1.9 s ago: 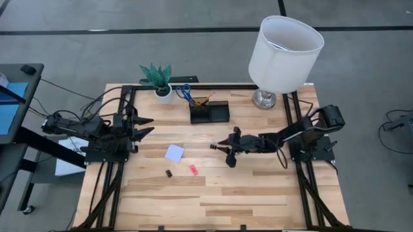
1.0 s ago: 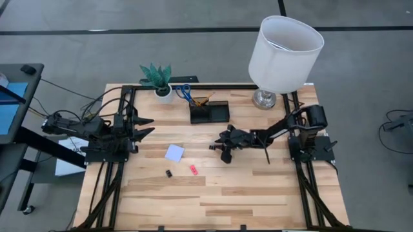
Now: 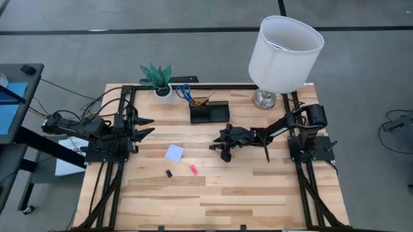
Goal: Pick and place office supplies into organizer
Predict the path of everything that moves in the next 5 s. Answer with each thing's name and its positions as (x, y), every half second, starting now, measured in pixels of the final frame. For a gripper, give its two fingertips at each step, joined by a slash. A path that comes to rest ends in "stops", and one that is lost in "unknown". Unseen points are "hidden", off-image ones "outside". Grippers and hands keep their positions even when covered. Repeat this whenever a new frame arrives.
black binder clip with silver handles: (212, 147) (212, 147) (212, 147) (212, 147) (212, 147) (212, 146) (212, 144) (204, 138) hidden hidden hidden
robot's right gripper: (212, 146)/(213, 142) (212, 145)/(212, 142) (212, 145)/(212, 142) (210, 143)/(210, 139) (209, 145)/(210, 141) (209, 144)/(209, 142) (208, 143)/(208, 143) (201, 138)/(201, 138) (198, 125)/(198, 125) (195, 116)/(195, 116) (195, 113)/(195, 113)

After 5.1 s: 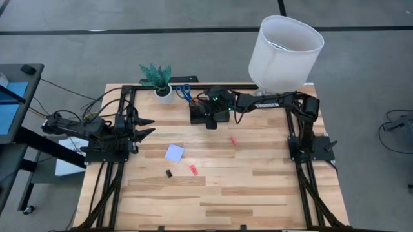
robot's left gripper: (155, 122)/(155, 128) (155, 122)/(155, 128) (155, 122)/(155, 128) (156, 123)/(156, 129) (164, 128)/(165, 135) (172, 150)/(171, 156) (169, 166)/(167, 172) (167, 169)/(164, 175) (171, 175)/(168, 180) stops
robot's right gripper: (195, 113)/(195, 113) (192, 116)/(192, 116) (193, 114)/(193, 112) (193, 124)/(193, 122) (219, 140)/(219, 138) (241, 131)/(242, 129) (241, 136)/(242, 134) stops

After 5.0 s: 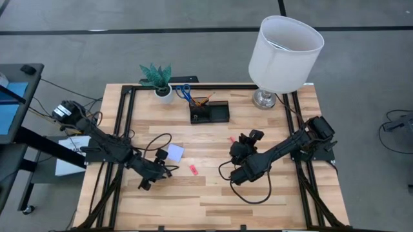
small black binder clip: (168, 173) (170, 174) (175, 168) (185, 153) (192, 130) hidden (200, 116) (201, 116) stops
robot's left gripper: (170, 172)/(167, 177) (171, 173)/(168, 177) (172, 174)/(172, 174) (181, 157)/(181, 157) (195, 128)/(195, 128) (199, 119)/(199, 119) (202, 114)/(202, 114) (201, 113)/(201, 114) (202, 112)/(202, 118) (204, 118)/(204, 124) (203, 120)/(203, 126)
robot's right gripper: (240, 136)/(242, 134) (240, 136)/(242, 134) (240, 136)/(241, 134) (242, 135)/(243, 133) (243, 133)/(244, 131) (242, 130)/(243, 128) (242, 128)/(243, 126) (242, 128)/(243, 126) (242, 129)/(244, 127) (245, 133)/(247, 132) (244, 141)/(247, 140)

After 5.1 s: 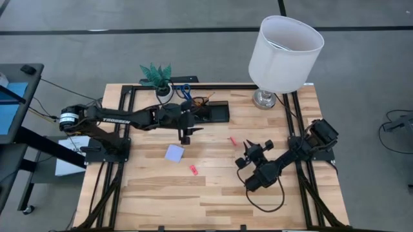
pink eraser: (233, 141) (233, 141) (233, 141) (233, 141) (233, 141) (233, 141) (233, 141) (233, 141) (232, 141) (230, 137) (219, 126)
robot's left gripper: (203, 121)/(203, 127) (194, 105)/(196, 111) stops
robot's right gripper: (244, 141)/(246, 140) (241, 147)/(248, 141) (238, 151)/(245, 145) (234, 149)/(241, 143) (233, 151)/(240, 146) (232, 148)/(239, 143) (232, 146)/(239, 141) (230, 143)/(237, 139) (233, 140)/(234, 140) (232, 136)/(233, 136) (215, 125)/(215, 125)

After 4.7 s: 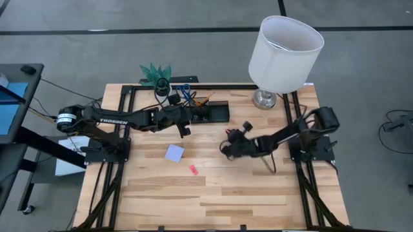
pink eraser: (228, 132) (212, 122) (203, 119) hidden hidden hidden hidden hidden hidden (202, 120) (202, 120)
robot's left gripper: (192, 107)/(194, 113) (192, 107)/(194, 113) (192, 108)/(194, 114) (193, 108)/(194, 114) (193, 108)/(194, 114) (192, 109)/(194, 115) (192, 109)/(194, 115) (192, 109)/(194, 115) (192, 109)/(194, 115) (192, 111)/(193, 116) (194, 154)/(189, 159)
robot's right gripper: (227, 130)/(227, 130) (210, 122)/(210, 122) (200, 121)/(200, 120) (199, 115)/(199, 115) (198, 118)/(200, 112) (199, 121)/(201, 114) (201, 120)/(202, 112) (202, 117)/(203, 114) (203, 115)/(203, 113) (211, 125)/(212, 123) (229, 143)/(230, 141)

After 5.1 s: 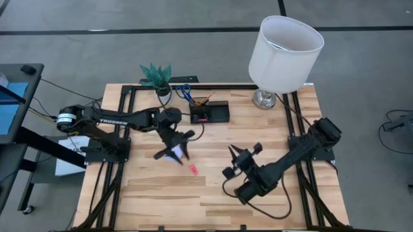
robot's left gripper: (189, 160)/(183, 164) (186, 171)/(182, 176) (179, 149)/(178, 154) (179, 148)/(178, 154) (184, 159)/(182, 165) (191, 167)/(188, 173) (195, 165)/(191, 170) (186, 160)/(183, 166) (158, 157)/(154, 164) (146, 152)/(142, 159) (137, 146)/(133, 153)
robot's right gripper: (229, 146)/(230, 144) (230, 150)/(232, 149) (234, 155)/(235, 154) (235, 165)/(236, 164) (237, 175)/(238, 174) (238, 177)/(239, 175) (237, 174)/(238, 172) (239, 168)/(241, 166) (226, 166)/(227, 165) (202, 178)/(208, 171) (192, 181)/(198, 174)

